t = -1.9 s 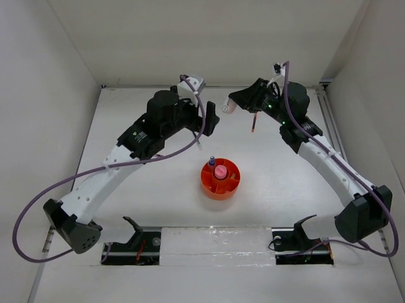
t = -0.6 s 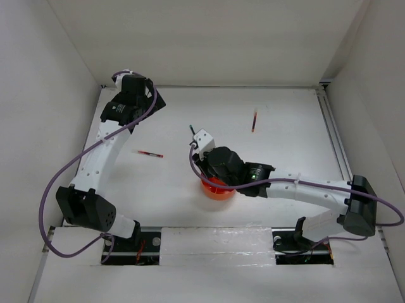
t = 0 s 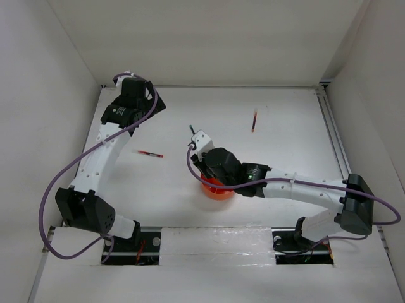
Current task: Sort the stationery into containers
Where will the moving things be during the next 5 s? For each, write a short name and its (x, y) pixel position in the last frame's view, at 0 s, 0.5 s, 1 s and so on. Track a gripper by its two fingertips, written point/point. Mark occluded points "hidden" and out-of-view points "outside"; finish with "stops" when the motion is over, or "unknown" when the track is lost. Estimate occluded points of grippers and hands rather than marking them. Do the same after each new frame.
small pink and white stapler: hidden hidden (235, 179) (235, 178) (235, 170) hidden hidden hidden hidden (208, 185) (208, 185)
robot's left gripper: (138, 117)/(160, 105) (139, 117)/(161, 105) (140, 118)/(162, 106) (142, 118)/(163, 106) (143, 119)/(165, 108) (145, 119)/(167, 108) (145, 119)/(167, 108) (145, 119)/(167, 108) (145, 119)/(167, 108) (141, 120)/(163, 108) (139, 137)/(157, 120)
robot's right gripper: (197, 161)/(202, 156) (203, 168)/(208, 163) (231, 161)/(238, 159) (237, 170)/(243, 169) (228, 155)/(234, 153) (191, 171)/(195, 165) (193, 168)/(197, 163) (197, 173)/(200, 168) (196, 177)/(203, 165) (188, 170)/(198, 155) (182, 141)/(196, 122)

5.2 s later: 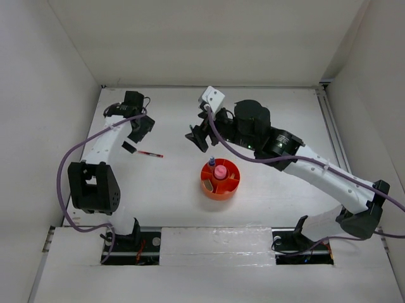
red pen with clear cap: (148, 153) (148, 153) (148, 153) (148, 153) (148, 153) (148, 154) (146, 157) (150, 144) (167, 109) (174, 100) (177, 100)
robot's left gripper: (136, 149)/(150, 131) (136, 149)/(148, 131) (137, 154)/(149, 136) (156, 162)/(167, 145) (154, 161)/(163, 144) (153, 164)/(159, 152) (155, 161)/(156, 160) (158, 150)/(159, 149) (173, 113)/(174, 113) (182, 113)/(183, 113) (182, 114)/(183, 114)
robot's right gripper: (186, 134)/(198, 115) (202, 143)/(212, 126) (189, 122)/(200, 105) (197, 130)/(207, 114) (202, 132)/(213, 115) (202, 133)/(213, 115) (202, 133)/(213, 115) (200, 125)/(213, 110) (205, 96)/(222, 86) (186, 92)/(198, 84) (180, 90)/(190, 86)

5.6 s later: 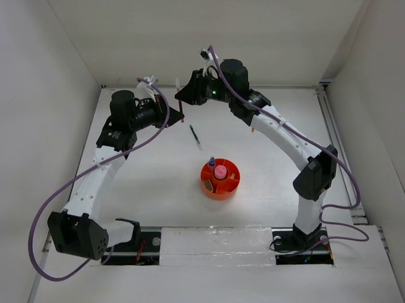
red pen with clear cap: (180, 100) (178, 100) (199, 97) (221, 109) (237, 133) (245, 155) (245, 162) (242, 165) (238, 169) (234, 174) (233, 176)
robot's left gripper: (182, 114)/(184, 114) (181, 115)/(183, 115) (173, 113)/(190, 115) (160, 109)/(180, 102) (167, 116)/(185, 107) (171, 119)/(188, 109) (173, 120)/(189, 110) (176, 121)/(191, 111) (179, 125)/(193, 115) stops
robot's right gripper: (175, 96)/(178, 95) (174, 97)/(175, 96) (187, 96)/(188, 96) (217, 99)/(219, 97) (243, 128)/(245, 127) (244, 148)/(245, 148) (242, 156)/(243, 157) (240, 159)/(242, 160) (236, 163)/(237, 164) (232, 168)/(234, 169) (231, 170)/(233, 170)

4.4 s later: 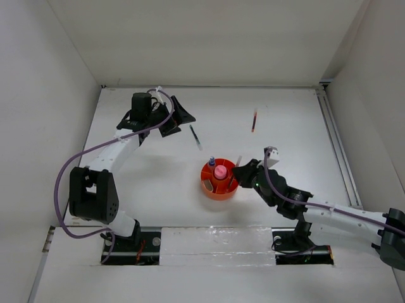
red pen with clear cap: (234, 174) (234, 175) (230, 181) stops
orange pen with clear cap: (254, 120) (254, 120) (254, 120) (254, 120) (254, 120) (254, 120) (254, 120) (255, 121) (254, 120) (231, 112) (204, 104)
robot's left gripper: (180, 128)/(195, 119) (179, 127)/(193, 118) (180, 128)/(194, 119) (176, 127)/(191, 117) (173, 119)/(190, 108) (168, 119)/(186, 109) (166, 115)/(184, 105) (164, 115)/(182, 104) (168, 115)/(185, 105) (191, 101)/(203, 93) (194, 96)/(206, 89)
robot's right gripper: (232, 168)/(234, 168) (231, 170)/(233, 170) (229, 170)/(237, 172) (241, 149)/(257, 154) (255, 103)/(272, 107) (248, 119)/(262, 120) (253, 120)/(264, 121) (256, 126)/(257, 126) (256, 129)/(257, 129) (240, 108)/(241, 108) (203, 110)/(204, 110)

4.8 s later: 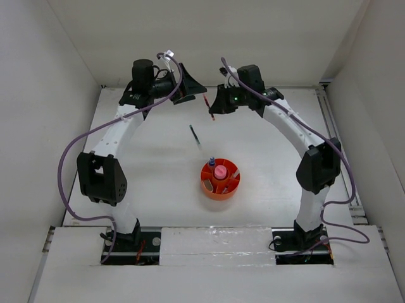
orange pen with clear cap: (208, 105) (199, 103) (189, 107) (189, 107) (189, 107) (190, 113) (214, 135) (227, 162) (230, 173) (232, 178) (234, 182)
robot's left gripper: (195, 96)/(206, 89) (189, 96)/(198, 91) (190, 91)/(192, 90) (190, 92)/(192, 91) (190, 90)/(191, 89) (193, 96)/(194, 96) (221, 121)/(223, 122) (240, 149)/(242, 151) (246, 161)/(248, 163) (248, 168)/(250, 170) (245, 171)/(247, 173)
robot's right gripper: (211, 111)/(211, 111) (200, 108)/(200, 108) (193, 114)/(193, 114) (193, 114)/(194, 114) (191, 112)/(194, 111) (198, 116)/(209, 112) (247, 96)/(263, 86) (251, 101)/(268, 92) (254, 101)/(272, 91) (264, 95)/(285, 88) (264, 95)/(285, 86)

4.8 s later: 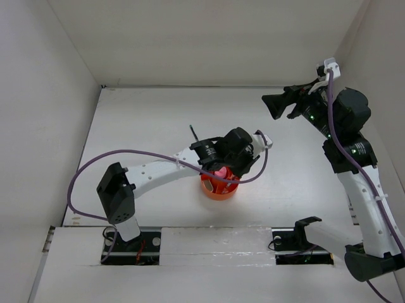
robot's left gripper: (247, 169)/(249, 171) (244, 171)/(247, 175) (240, 163)/(251, 177) (234, 112)/(255, 125) (175, 100)/(196, 93) (182, 126)/(200, 119) (182, 131)/(195, 125) (184, 138)/(197, 133) (189, 141)/(202, 137) (189, 142)/(198, 138) (189, 141)/(192, 140)
robot's right gripper: (264, 95)/(284, 87) (264, 96)/(284, 87) (261, 95)/(280, 86) (261, 81)/(282, 72) (248, 78)/(268, 72) (230, 101)/(248, 92) (223, 118)/(239, 108) (222, 119)/(238, 109) stops

